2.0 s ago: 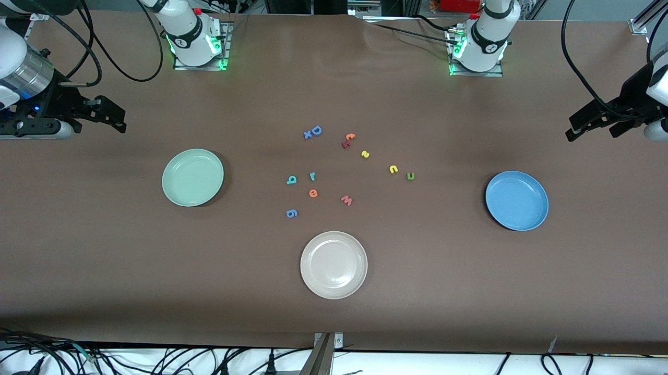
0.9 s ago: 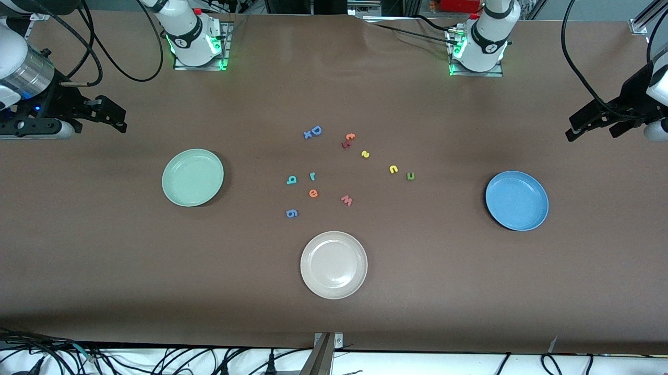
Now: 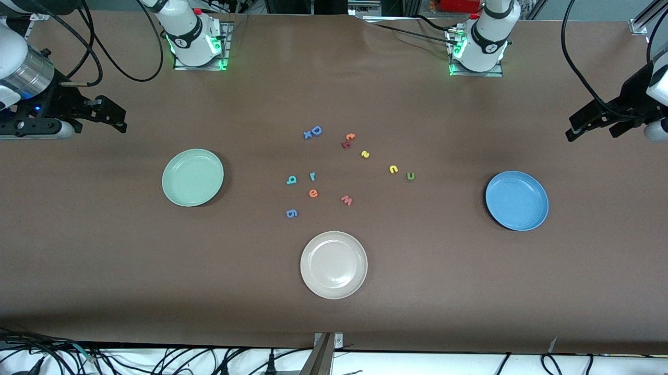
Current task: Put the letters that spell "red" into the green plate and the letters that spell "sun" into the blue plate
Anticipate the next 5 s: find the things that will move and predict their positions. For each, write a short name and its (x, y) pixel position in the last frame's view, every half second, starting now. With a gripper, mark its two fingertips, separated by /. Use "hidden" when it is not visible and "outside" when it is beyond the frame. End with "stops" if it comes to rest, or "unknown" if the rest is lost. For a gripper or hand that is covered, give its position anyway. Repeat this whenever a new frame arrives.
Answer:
robot's right gripper: (83, 130)/(124, 130) (87, 130)/(128, 129) (87, 130)/(128, 129) (87, 129)/(128, 129) (87, 129)/(128, 128) (87, 129)/(128, 128) (87, 129)/(128, 128) (111, 133)/(150, 130) (152, 148)/(189, 142) (210, 159)/(243, 157) (239, 167)/(270, 169)

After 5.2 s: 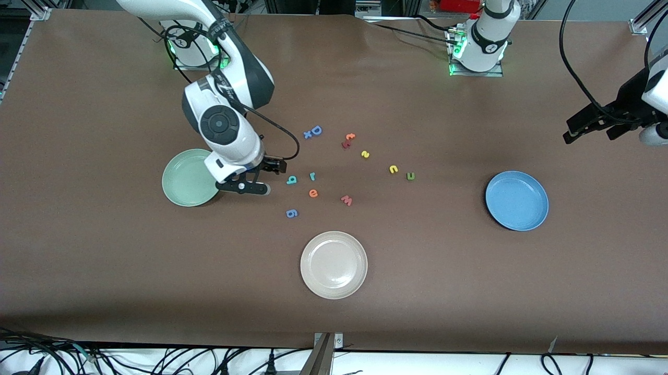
robot's left gripper: (566, 140)/(606, 136) (540, 153)/(578, 150) (530, 157)/(567, 154) (495, 160)/(529, 156) (444, 164)/(476, 161) (416, 171)/(445, 170) (407, 166)/(434, 169) (405, 170)/(428, 171) (398, 174)/(420, 171) (399, 175)/(421, 173) (404, 176)/(420, 175)
robot's right gripper: (246, 168)/(277, 171) (264, 172)/(291, 178) (272, 171)/(299, 178) (276, 174)/(300, 180) (278, 175)/(300, 180) (282, 178)/(297, 181) (285, 181)/(294, 183) (278, 185)/(287, 186) (233, 181)/(244, 182) (190, 170)/(200, 169) (182, 169)/(206, 167)

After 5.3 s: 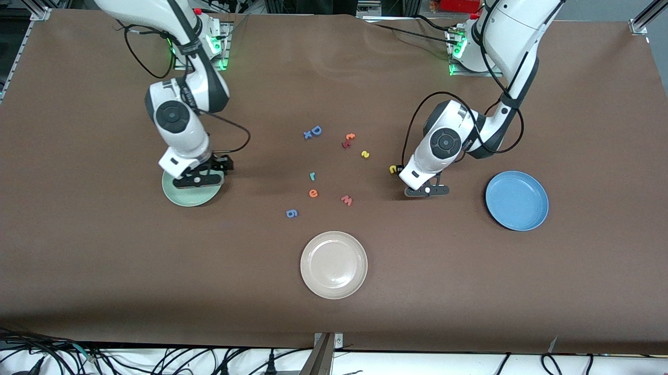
robot's left gripper: (405, 176)/(419, 175) (408, 176)/(415, 176) (425, 186)/(432, 186) (490, 199)/(498, 201) (505, 193)/(513, 196) (501, 194)/(518, 199) (460, 185)/(486, 197) (411, 169)/(439, 176) (391, 164)/(418, 161) (386, 172)/(408, 163) (381, 168)/(402, 160)
robot's right gripper: (195, 175)/(223, 173) (244, 179)/(273, 180) (286, 187)/(311, 195) (307, 192)/(327, 198) (307, 189)/(324, 195) (310, 191)/(319, 195) (298, 190)/(306, 193) (253, 185)/(262, 187) (198, 171)/(208, 171) (178, 176)/(187, 175) (168, 180)/(188, 178)

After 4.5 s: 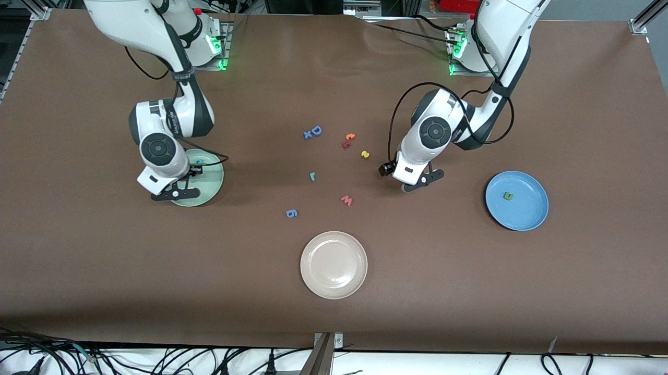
robot's left gripper: (386, 172)/(407, 163) (381, 168)/(402, 160) (385, 170)/(405, 164) (387, 169)/(399, 165) (394, 171)/(401, 169) (458, 192)/(466, 194) (500, 196)/(508, 199) (520, 197)/(527, 201) (517, 193)/(536, 205) (480, 183)/(506, 195) (422, 169)/(450, 173)
robot's right gripper: (177, 176)/(186, 176) (167, 180)/(189, 178) (199, 172)/(221, 174) (261, 158)/(279, 167) (297, 163)/(312, 173) (306, 171)/(319, 181) (309, 170)/(320, 179) (308, 171)/(318, 180) (308, 171)/(316, 180) (309, 175)/(313, 180) (294, 176)/(299, 181)

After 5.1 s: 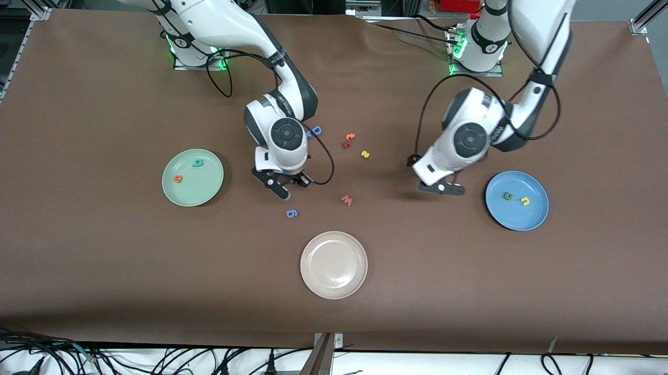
robot's left gripper: (414, 165)/(442, 169) (382, 157)/(408, 147) (359, 163)/(379, 146) (361, 165)/(377, 150) (360, 163)/(376, 148) (360, 162)/(375, 147) (355, 160)/(371, 145) (355, 159)/(369, 147) (357, 160)/(371, 148) (361, 159)/(372, 149) (363, 157)/(370, 151)
robot's right gripper: (288, 176)/(294, 180) (248, 178)/(256, 181) (208, 173)/(215, 176) (191, 173)/(199, 175) (196, 177)/(206, 179) (187, 177)/(214, 181) (174, 167)/(207, 168) (145, 159)/(184, 160) (128, 152)/(166, 151) (87, 142)/(128, 143) (74, 127)/(114, 128)

